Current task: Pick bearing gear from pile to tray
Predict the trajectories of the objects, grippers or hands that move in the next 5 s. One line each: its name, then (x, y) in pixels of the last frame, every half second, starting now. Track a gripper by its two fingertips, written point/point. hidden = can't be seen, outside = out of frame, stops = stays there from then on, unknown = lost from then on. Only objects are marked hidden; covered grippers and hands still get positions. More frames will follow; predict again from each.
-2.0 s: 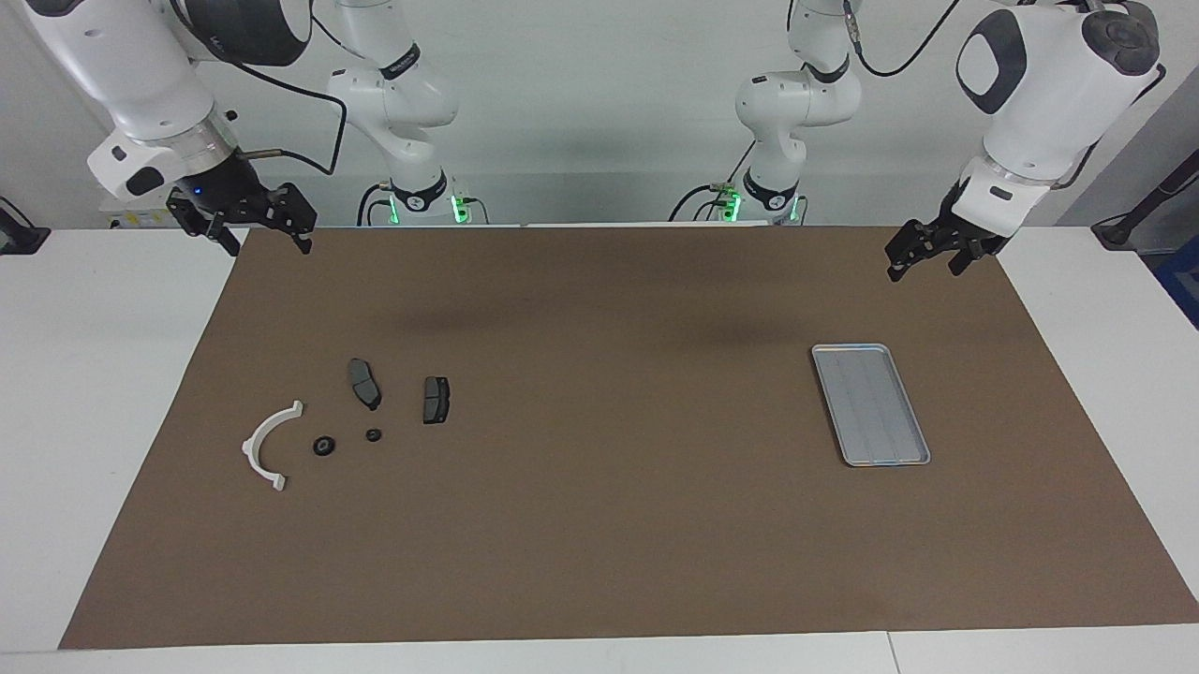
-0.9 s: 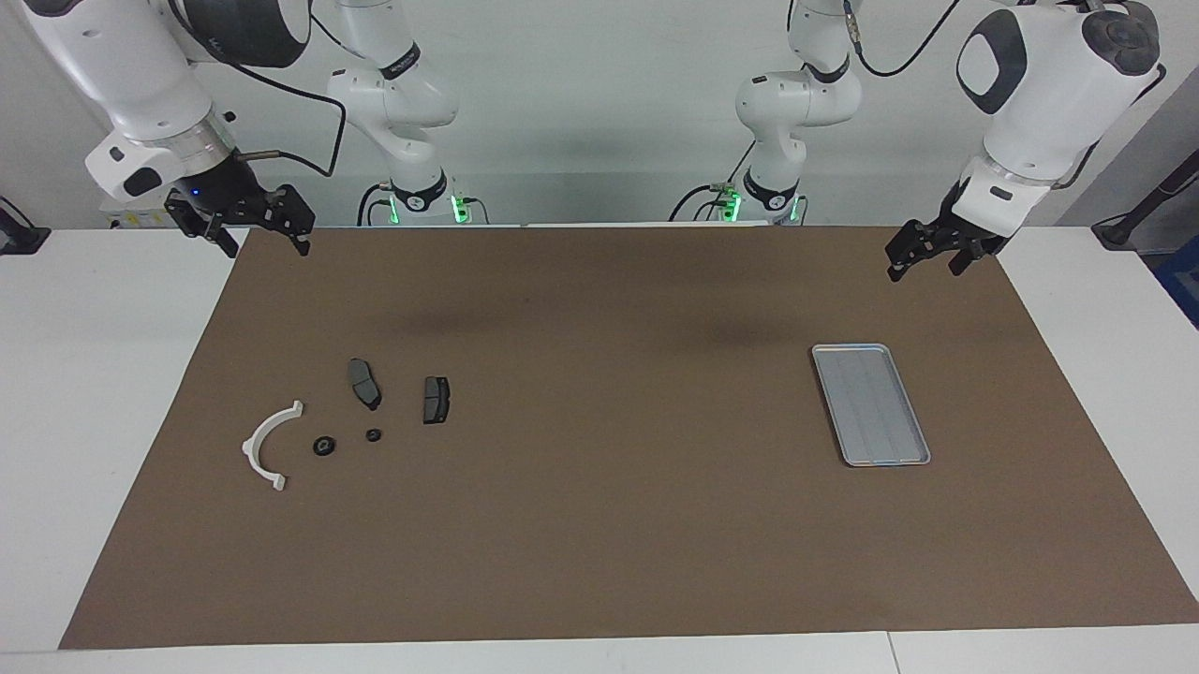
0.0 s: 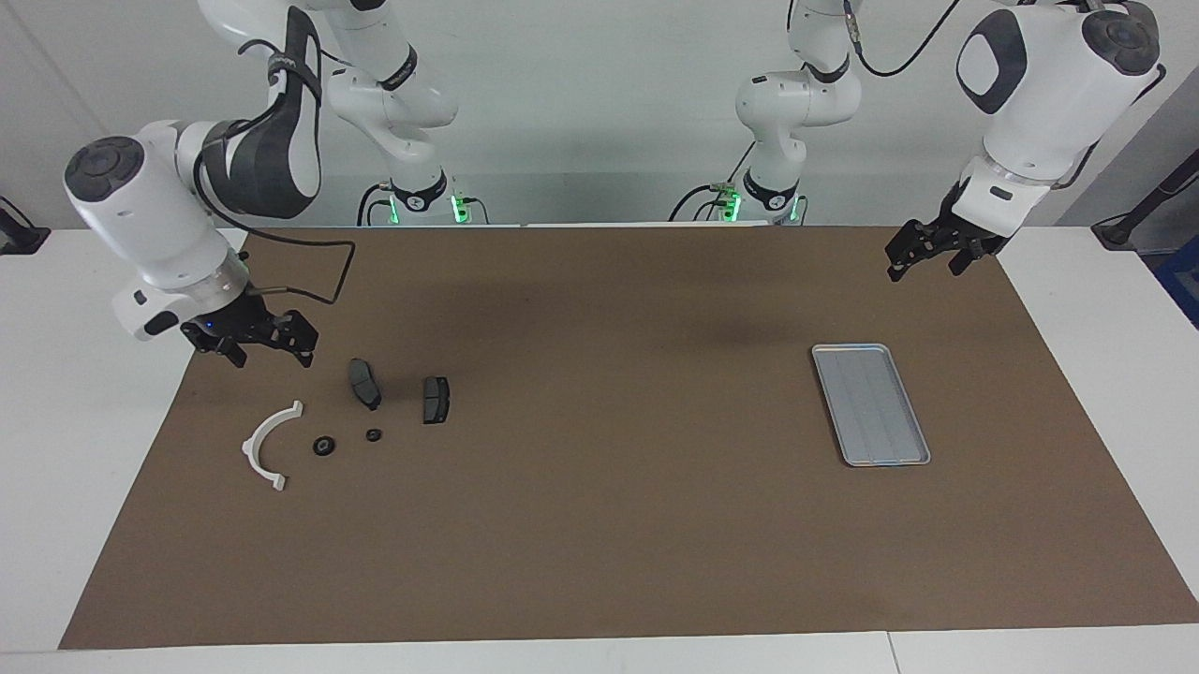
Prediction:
larger black bearing gear: (324, 446) (324, 446) (324, 446) (324, 446) (324, 446) (324, 446) (326, 442) (366, 407) (529, 346) (598, 327) (598, 344)
robot's right gripper: (244, 362)/(306, 362) (268, 409)/(326, 409) (281, 435)/(337, 434) (286, 446)/(341, 445) (289, 448)/(343, 447) (297, 445)/(348, 444) (315, 446)/(334, 445) (349, 402)/(372, 403) (537, 334)/(558, 340) (590, 331)/(609, 336) (590, 341)/(608, 346)

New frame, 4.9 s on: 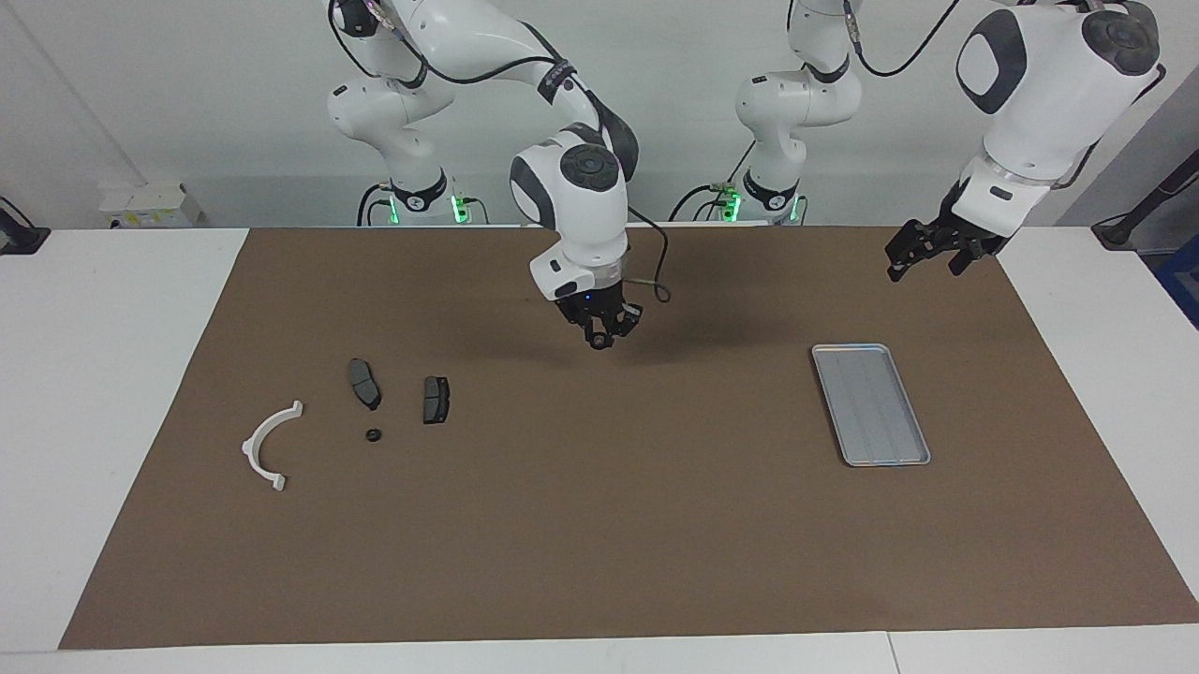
larger black bearing gear: (599, 341) (594, 352) (592, 361) stops
robot's left gripper: (897, 276)/(954, 270) (897, 276)/(954, 270) (897, 276)/(954, 270) (892, 276)/(949, 270) (851, 283)/(906, 275) (779, 324)/(830, 310) (655, 350)/(703, 332) (574, 378)/(619, 362) (563, 366)/(607, 351) (564, 368)/(606, 354) (575, 368)/(591, 363)
robot's right gripper: (591, 339)/(609, 344) (586, 351)/(603, 356) (585, 361)/(602, 366) (584, 363)/(600, 368) (573, 360)/(608, 370) (470, 385)/(513, 391) (350, 406)/(396, 402) (343, 421)/(389, 415) (343, 431)/(388, 425) (347, 436)/(391, 431) (352, 439)/(390, 434)

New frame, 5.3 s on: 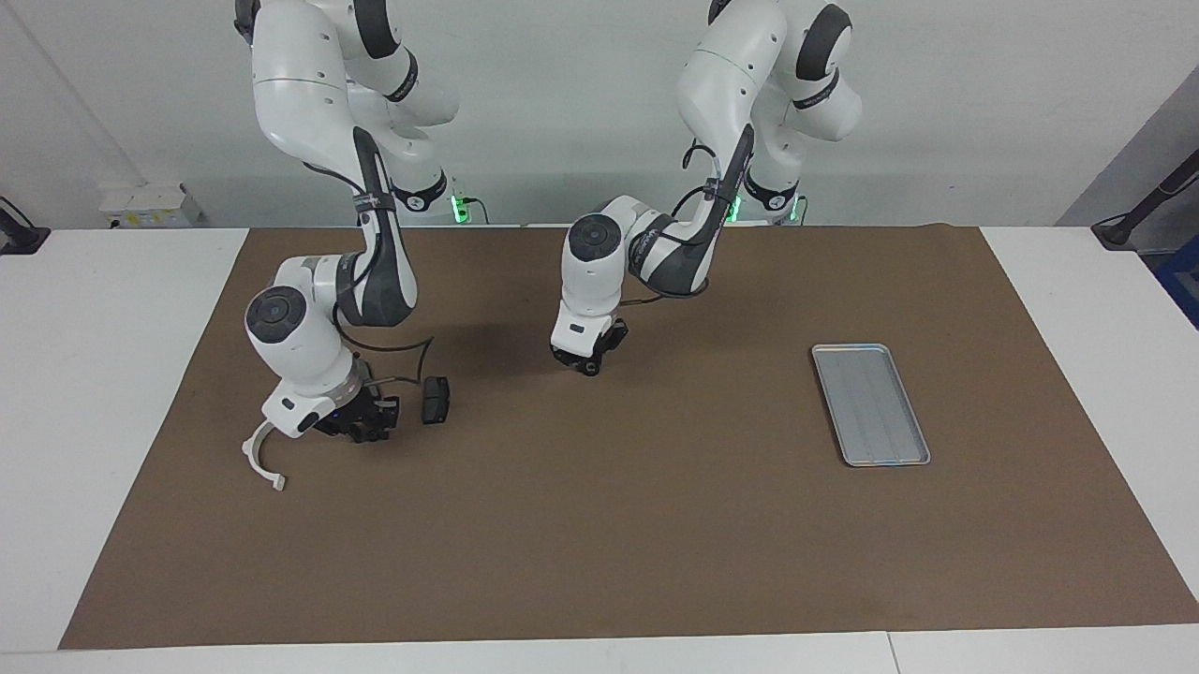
larger black bearing gear: (590, 365) (648, 371) (793, 358) (847, 371) stops
smaller black bearing gear: (373, 434) (362, 436) (481, 385) (603, 335) (631, 343) (622, 361) stops
robot's left gripper: (577, 369)/(593, 363) (644, 373)/(660, 365) (783, 354)/(800, 349) (835, 369)/(852, 366) (842, 371)/(858, 368) (837, 372)/(853, 369) (834, 371)/(849, 369) (831, 372)/(854, 368) (827, 375)/(863, 366) (702, 370)/(744, 350) (583, 372)/(626, 352)
robot's right gripper: (360, 439)/(385, 436) (352, 439)/(366, 437) (453, 391)/(468, 392) (594, 335)/(608, 339) (620, 344)/(632, 348) (617, 363)/(628, 368) (612, 367)/(623, 371) (600, 361)/(627, 372) (555, 361)/(604, 377) (391, 369)/(454, 367) (291, 295)/(360, 290)

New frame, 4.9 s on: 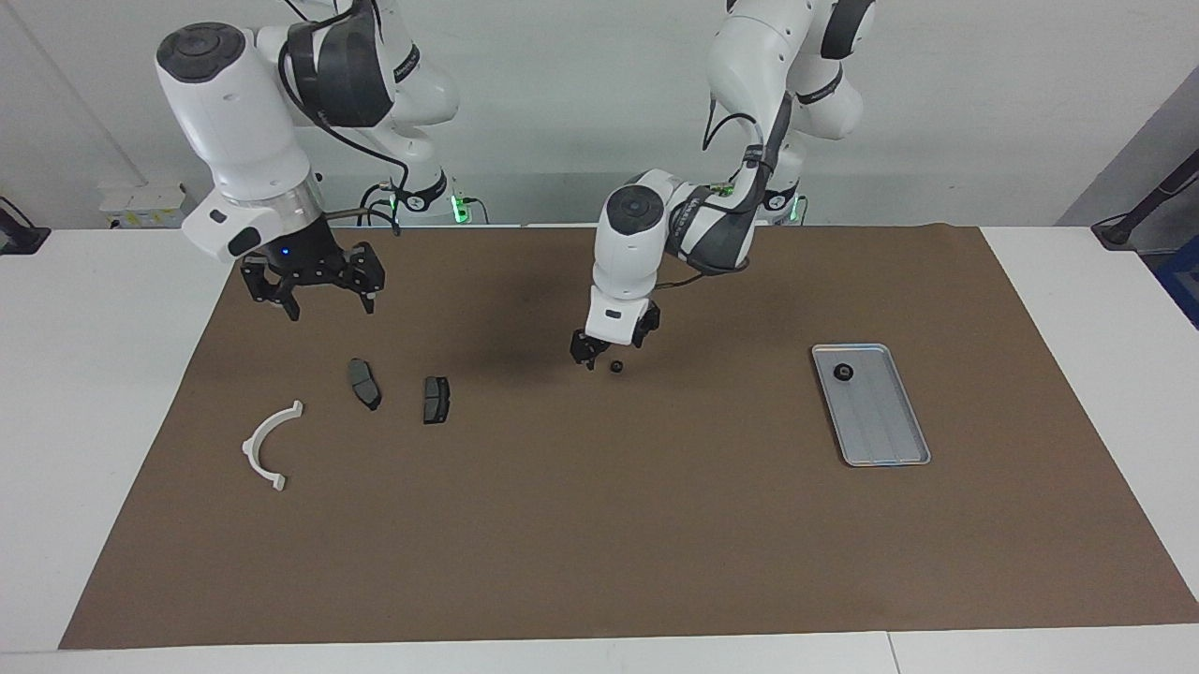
smaller black bearing gear: (616, 367) (616, 367) (616, 367) (616, 367) (615, 367) (643, 365) (708, 361) (801, 373) (859, 388) (879, 397) (879, 408)
robot's left gripper: (593, 367)/(637, 346) (593, 378)/(634, 357) (593, 376)/(630, 358) (595, 375)/(627, 360) (599, 375)/(622, 364) (610, 372)/(621, 367) (688, 364)/(699, 358) (800, 377)/(811, 373) (856, 392)/(867, 390) (878, 402)/(889, 399) (874, 413)/(885, 410)
robot's right gripper: (301, 318)/(370, 312) (256, 281)/(326, 278) (232, 262)/(304, 260) (239, 259)/(312, 257) (247, 260)/(319, 257) (256, 251)/(326, 248) (260, 239)/(329, 236) (266, 239)/(334, 238) stops

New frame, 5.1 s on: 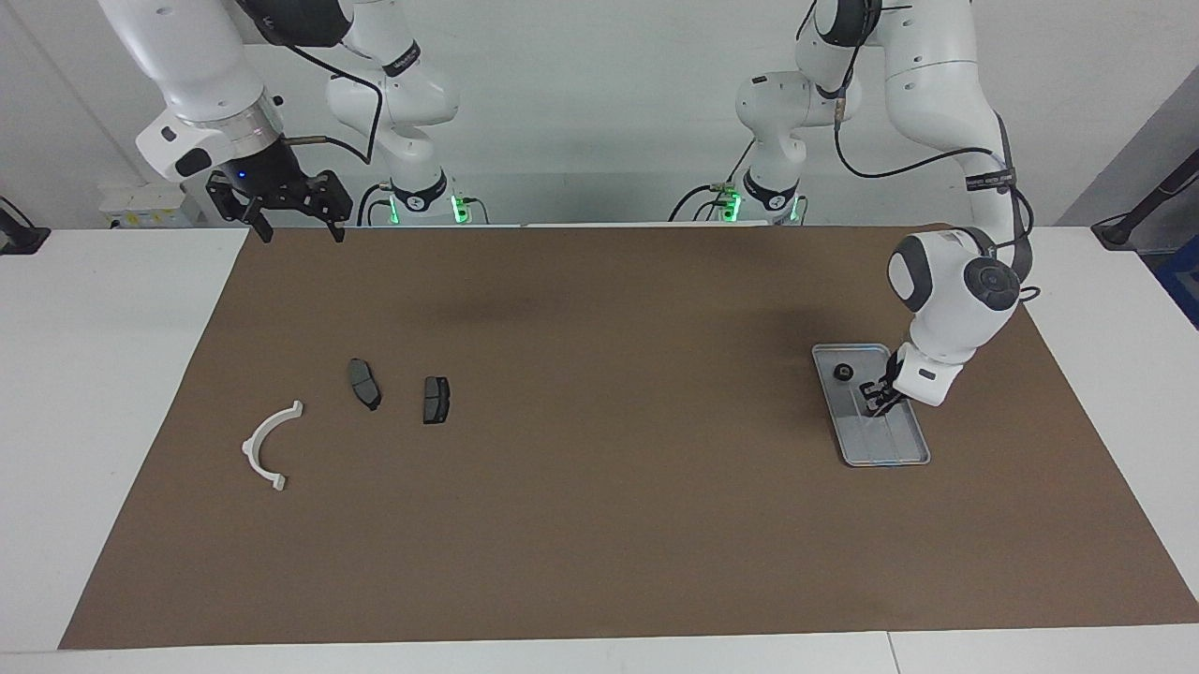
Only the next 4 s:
robot's left gripper: (874, 413)/(885, 410) (873, 414)/(885, 411) (863, 414)/(899, 405) (880, 385)/(926, 373) (895, 324)/(945, 311) (908, 285)/(961, 272) (907, 281)/(959, 268) stops

